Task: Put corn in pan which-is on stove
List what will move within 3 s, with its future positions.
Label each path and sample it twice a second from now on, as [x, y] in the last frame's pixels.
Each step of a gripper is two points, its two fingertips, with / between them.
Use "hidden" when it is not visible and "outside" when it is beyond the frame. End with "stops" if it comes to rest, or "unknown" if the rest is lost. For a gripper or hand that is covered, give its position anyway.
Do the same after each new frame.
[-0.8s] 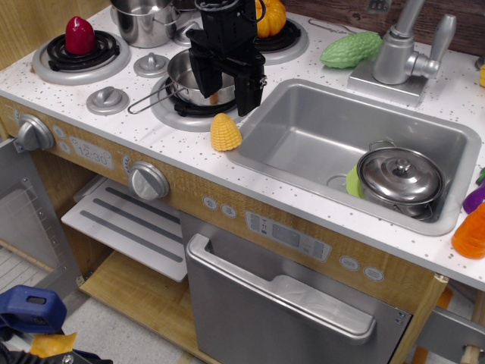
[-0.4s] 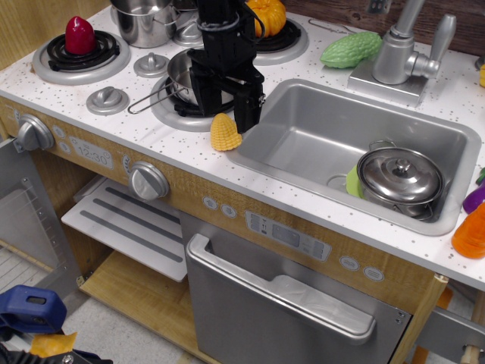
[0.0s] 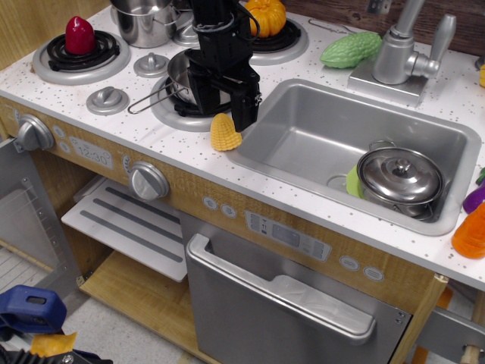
yellow toy corn: [225, 133] [225, 133] [225, 133] [227, 120] [226, 72] [210, 55] [205, 68]
black robot gripper: [208, 112]/[242, 130] [209, 124]/[241, 140] [211, 132]/[237, 144] [214, 117]/[238, 129] [214, 67]/[237, 82] [200, 48]/[219, 64] [194, 54]/[211, 74]

